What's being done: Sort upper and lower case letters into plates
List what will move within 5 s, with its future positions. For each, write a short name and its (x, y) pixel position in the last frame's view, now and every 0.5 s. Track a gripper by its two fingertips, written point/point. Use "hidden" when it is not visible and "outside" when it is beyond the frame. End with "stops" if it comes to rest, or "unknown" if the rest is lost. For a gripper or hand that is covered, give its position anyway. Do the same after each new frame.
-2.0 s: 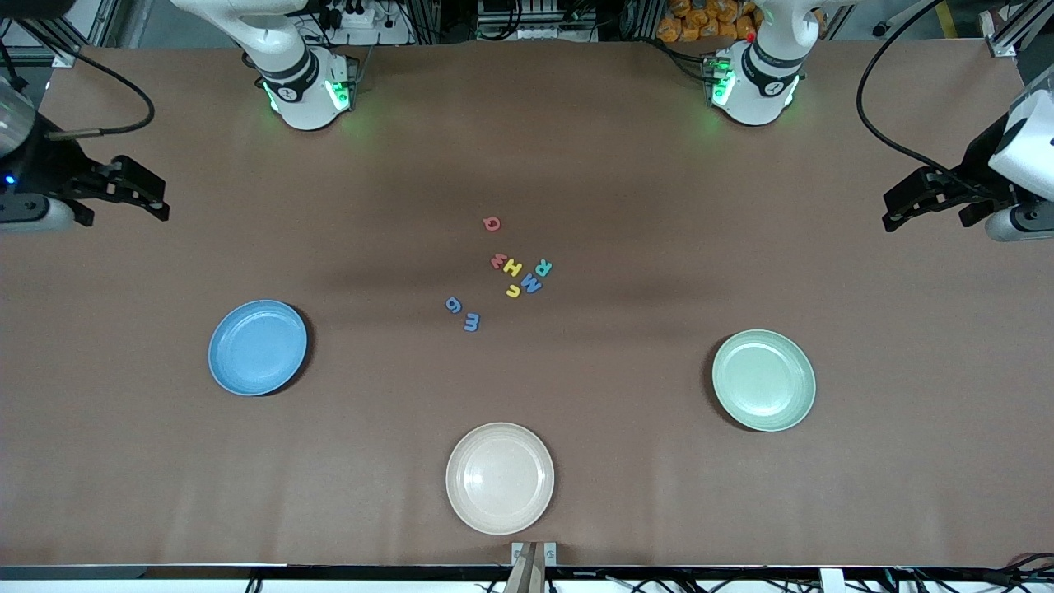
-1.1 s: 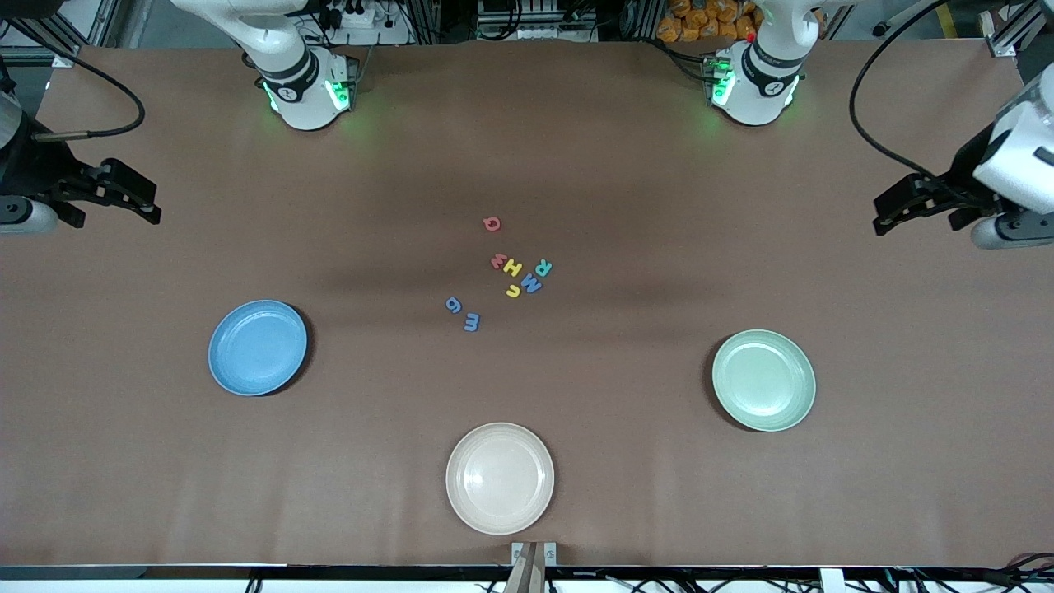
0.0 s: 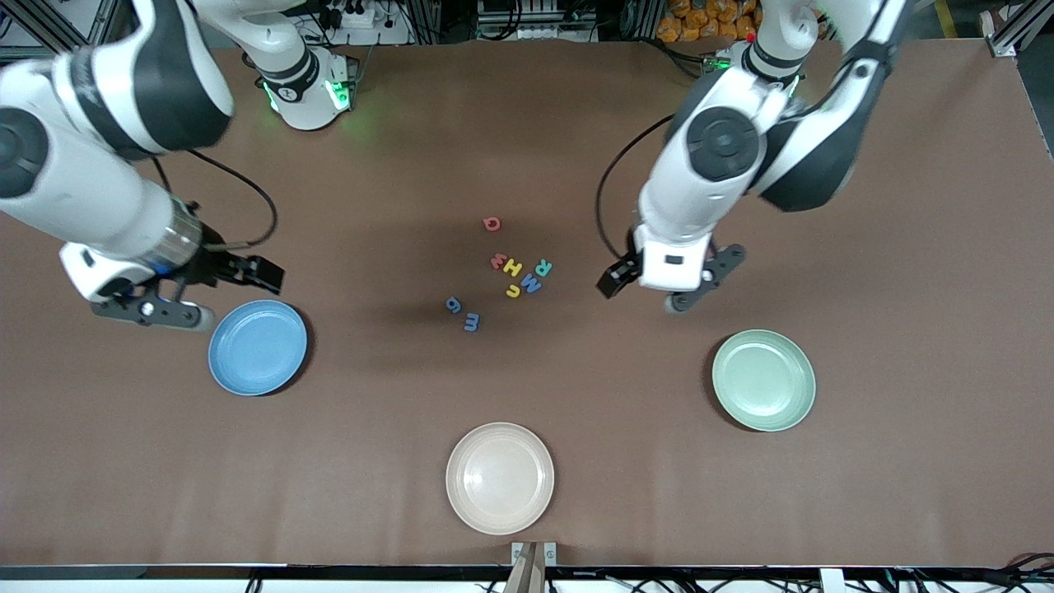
yellow letter H: (512, 267) (512, 267) hidden hidden hidden hidden hidden hidden hidden (563, 324) (708, 379)
robot's left gripper: (614, 290)/(655, 257) (545, 298)/(574, 261) (513, 285)/(540, 251) (501, 287)/(528, 256) (500, 285)/(524, 256) (493, 281)/(516, 255) (498, 278)/(518, 255) (502, 275)/(512, 263) (506, 283)/(515, 273) (548, 324)/(558, 311) (693, 377)/(707, 365)
robot's right gripper: (218, 281)/(276, 287) (247, 300)/(301, 308) (245, 300)/(298, 308) (243, 300)/(295, 309) (238, 301)/(289, 311) (239, 300)/(290, 310) (239, 300)/(290, 310) (239, 300)/(290, 310) (240, 300)/(291, 310) (267, 297)/(314, 314) (374, 298)/(412, 326)

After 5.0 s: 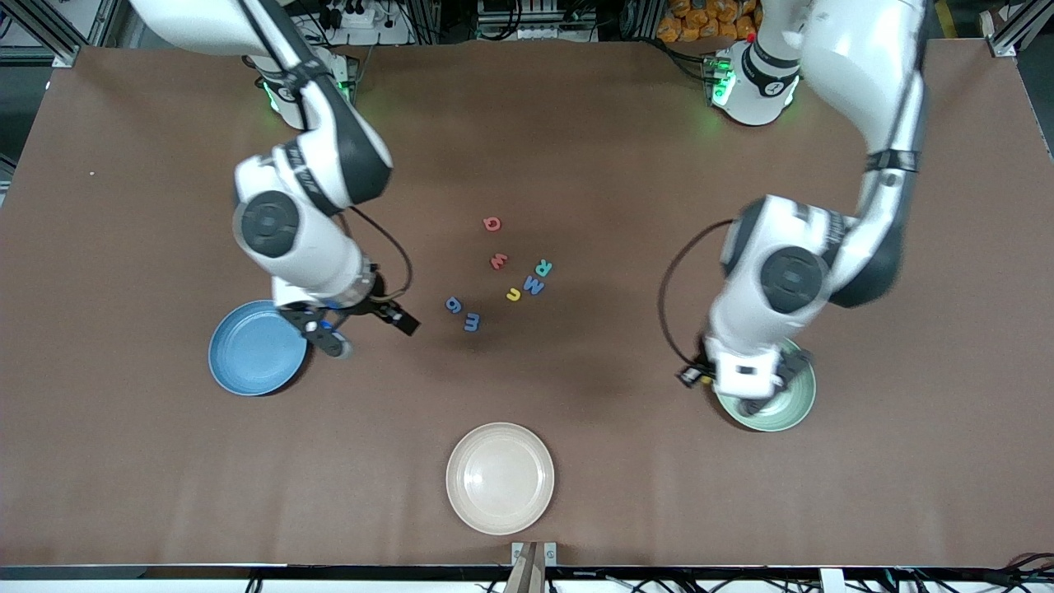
yellow letter H: (708, 379) hidden hidden (777, 359) (777, 359) (777, 359) (777, 359) (777, 359) hidden hidden hidden
robot's left gripper: (687, 375)/(700, 363) (760, 380)/(775, 371) (787, 384)/(808, 375) (788, 392)/(828, 376) (787, 393)/(829, 377) (789, 397)/(832, 380) (783, 393)/(829, 377) (740, 369)/(790, 356) (719, 362)/(769, 348) stops
robot's right gripper: (370, 299)/(408, 326) (447, 285)/(472, 321) (510, 267)/(525, 302) (508, 277)/(518, 314) (502, 295)/(507, 333) (509, 283)/(511, 322) (511, 280)/(511, 319) (517, 278)/(517, 317) (512, 283)/(512, 321) (513, 291)/(514, 311) (511, 297)/(513, 310)

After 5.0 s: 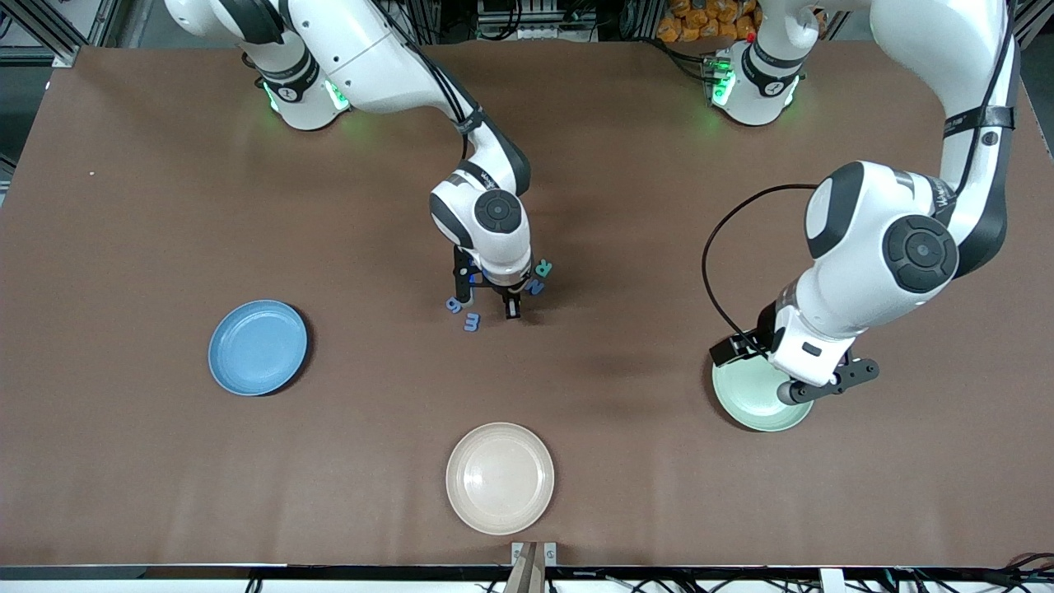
robot's left gripper: (719, 362)/(768, 346) (650, 339)/(698, 324) (560, 316)/(608, 313) (522, 282)/(565, 297) (519, 258)/(555, 277) (521, 254)/(554, 272) (524, 253)/(553, 270) (532, 259)/(553, 271) (557, 277)/(568, 282) (654, 308)/(668, 310) (742, 336)/(757, 335)
robot's right gripper: (512, 297)/(513, 309) (469, 332)/(471, 345) (353, 367)/(357, 381) (242, 365)/(249, 378) (227, 349)/(246, 380) (237, 342)/(260, 382) (268, 345)/(291, 385) (327, 348)/(352, 385) (369, 347)/(402, 377) (423, 335)/(459, 358) (459, 326)/(497, 343)

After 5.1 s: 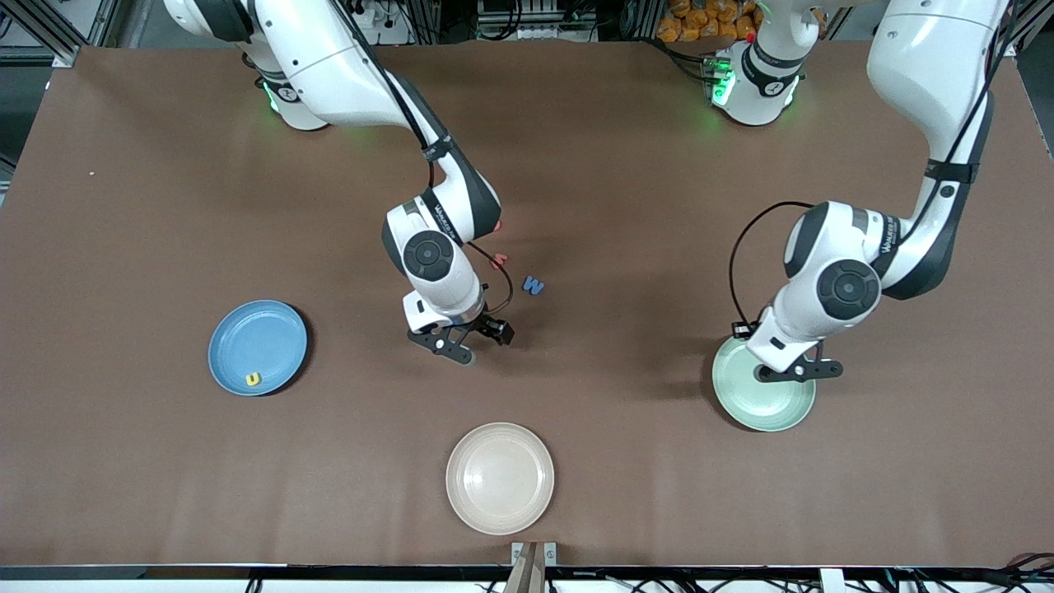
robot's left gripper: (748, 337)/(763, 336) (765, 350)/(779, 348) (760, 359)/(794, 356) (713, 361)/(762, 359) (662, 345)/(709, 346) (608, 318)/(654, 320) (570, 301)/(613, 292) (544, 299)/(582, 280) (524, 293)/(558, 270) (521, 295)/(553, 273) (523, 296)/(546, 280)
robot's right gripper: (461, 324)/(500, 340) (453, 321)/(493, 330) (456, 318)/(496, 327) (455, 317)/(494, 325) (452, 318)/(492, 326) (455, 322)/(486, 328) (464, 325)/(476, 327) (396, 343)/(409, 346) (267, 359)/(280, 361) (249, 353)/(263, 354) (226, 343)/(269, 346)

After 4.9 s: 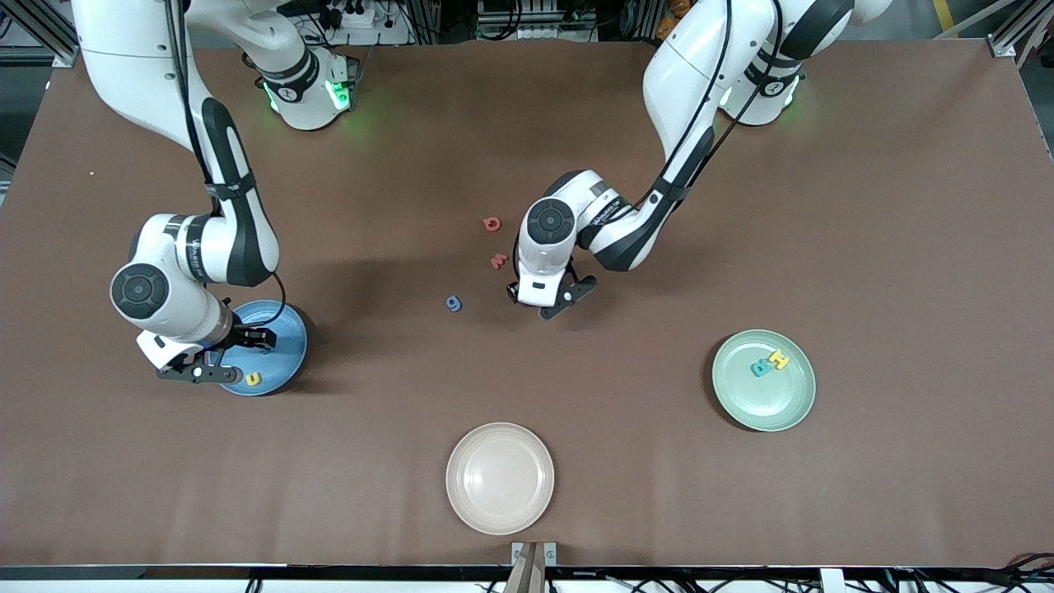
robot's left gripper: (522, 296)/(549, 277) (528, 294)/(540, 286) (570, 336)/(584, 327) (678, 365)/(695, 359) (748, 370)/(765, 368) (757, 369)/(788, 364) (717, 368)/(763, 362) (653, 350)/(699, 342) (625, 339)/(669, 328) (585, 312)/(628, 298) (567, 288)/(607, 269)
robot's right gripper: (229, 344)/(266, 346) (266, 336)/(310, 343) (344, 323)/(389, 325) (392, 312)/(435, 300) (411, 313)/(448, 289) (425, 325)/(460, 302) (433, 325)/(467, 302) (437, 318)/(471, 295) (436, 316)/(470, 293) (441, 312)/(464, 297) (443, 313)/(453, 306)

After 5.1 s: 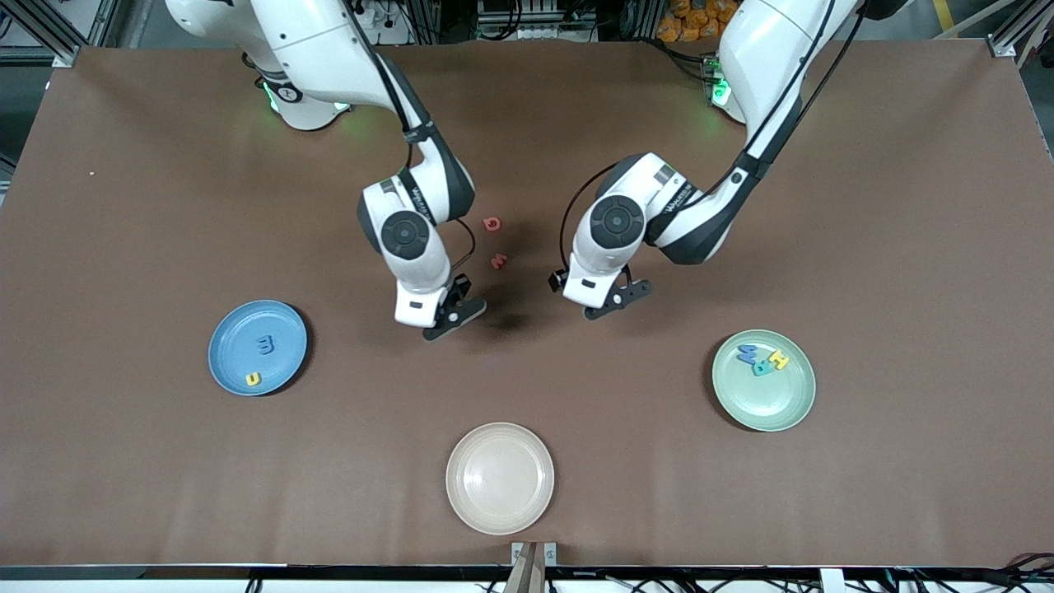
robot's left gripper: (564, 285)/(603, 266) (527, 260)/(565, 240) (497, 236)/(531, 214) (489, 241)/(519, 216) (487, 243)/(514, 221) (480, 239)/(503, 220) (482, 234)/(494, 224) (481, 245)/(493, 237) (552, 309)/(567, 301) (722, 361)/(739, 356) (775, 363)/(792, 359)
robot's right gripper: (440, 316)/(450, 309) (349, 335)/(361, 331) (247, 346)/(261, 345) (217, 346)/(256, 344) (222, 344)/(271, 343) (228, 343)/(277, 342) (229, 343)/(277, 342) (236, 342)/(285, 342) (298, 328)/(343, 338) (421, 277)/(457, 300) (473, 251)/(502, 279)

